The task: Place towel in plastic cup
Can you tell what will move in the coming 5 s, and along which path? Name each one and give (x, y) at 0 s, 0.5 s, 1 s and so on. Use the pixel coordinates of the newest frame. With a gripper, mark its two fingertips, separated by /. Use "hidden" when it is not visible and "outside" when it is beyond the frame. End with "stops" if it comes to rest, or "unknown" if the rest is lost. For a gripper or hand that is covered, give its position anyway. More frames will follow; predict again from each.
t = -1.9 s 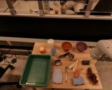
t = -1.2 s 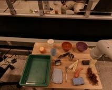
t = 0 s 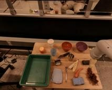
robot's right gripper: (90, 65)/(87, 50) (90, 65)/(87, 51) (86, 68)/(83, 53) (82, 72)/(77, 56) (77, 72)/(70, 57) (75, 76)/(67, 61) (72, 80)/(64, 64) (68, 81)/(60, 66) (65, 82)/(58, 67) (64, 82)/(57, 67) (64, 82)/(57, 68)

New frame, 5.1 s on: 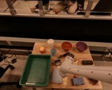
grey-blue towel: (57, 76) (57, 76) (57, 76) (57, 76) (57, 76) (57, 76) (57, 76) (56, 78) (56, 79) (56, 77) (58, 70)
robot's right gripper: (64, 83)/(57, 68) (64, 84)/(56, 70) (63, 84)/(55, 70) (63, 84)/(55, 70) (63, 84)/(55, 70) (63, 84)/(55, 70) (62, 84)/(55, 70) (60, 81)/(56, 74) (60, 79)/(58, 76) (60, 77)/(58, 74) (62, 71)/(60, 68)

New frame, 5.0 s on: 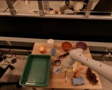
grey-blue towel: (58, 70) (55, 67) (53, 64) (52, 63) (52, 62) (51, 58) (50, 55) (49, 52) (50, 51) (50, 50) (51, 50)
robot's right gripper: (62, 71)/(60, 68) (59, 68)/(58, 65) (56, 63)/(55, 61) (56, 63)/(55, 61) (56, 63)/(55, 61) (55, 58)/(54, 55) (53, 55)/(52, 52) (52, 52)/(51, 49) (52, 51)/(51, 48) (53, 51)/(51, 48) (53, 51)/(52, 48)

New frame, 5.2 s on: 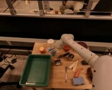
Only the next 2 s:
robot's right gripper: (53, 50)/(52, 48) (53, 50)/(52, 47) (54, 50)/(52, 47) (55, 53)/(51, 44) (55, 53)/(51, 44)

